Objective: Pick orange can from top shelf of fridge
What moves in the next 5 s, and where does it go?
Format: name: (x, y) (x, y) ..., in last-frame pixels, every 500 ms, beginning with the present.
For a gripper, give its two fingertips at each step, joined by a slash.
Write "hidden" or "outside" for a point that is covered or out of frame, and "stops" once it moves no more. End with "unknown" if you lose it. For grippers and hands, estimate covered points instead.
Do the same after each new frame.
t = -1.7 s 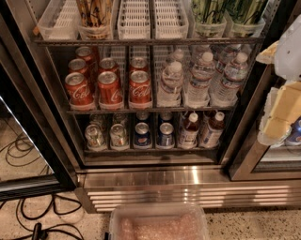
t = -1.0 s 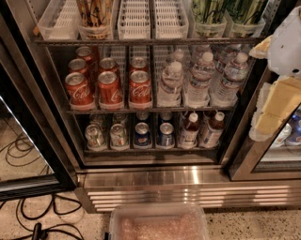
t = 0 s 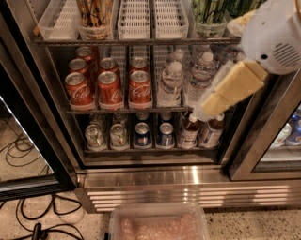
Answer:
robot gripper: (198, 115)/(229, 27) (185, 103)/(220, 14) (151, 108)/(199, 19) (105, 113)/(169, 27) (74, 93)/(146, 10) (71, 92)/(144, 7) (53, 83)/(129, 5) (34, 72)/(109, 5) (37, 66)/(105, 10) (45, 64)/(111, 11) (46, 60)/(115, 5)

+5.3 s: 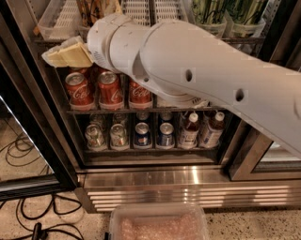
orange can: (95, 15) (95, 15) (95, 15) (95, 15) (95, 15) (95, 13) (93, 9) (92, 8) (92, 7) (90, 5) (84, 3)
robot gripper: (44, 56)/(114, 1) (52, 45)/(119, 0) (62, 37)/(117, 0) (69, 32)/(113, 0) (73, 32)/(114, 1) (75, 28)/(114, 1) (71, 21)/(111, 0) (72, 19)/(111, 0) (73, 17)/(110, 0) (71, 13)/(108, 0) (64, 5)/(103, 0)

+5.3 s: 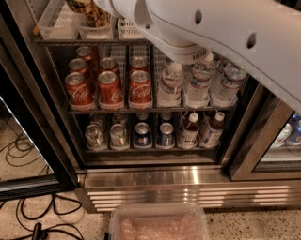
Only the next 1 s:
orange can: (79, 1) (94, 13) (120, 34)
robot gripper: (59, 0)/(100, 0) (71, 10)/(113, 2) (100, 37)/(137, 7)

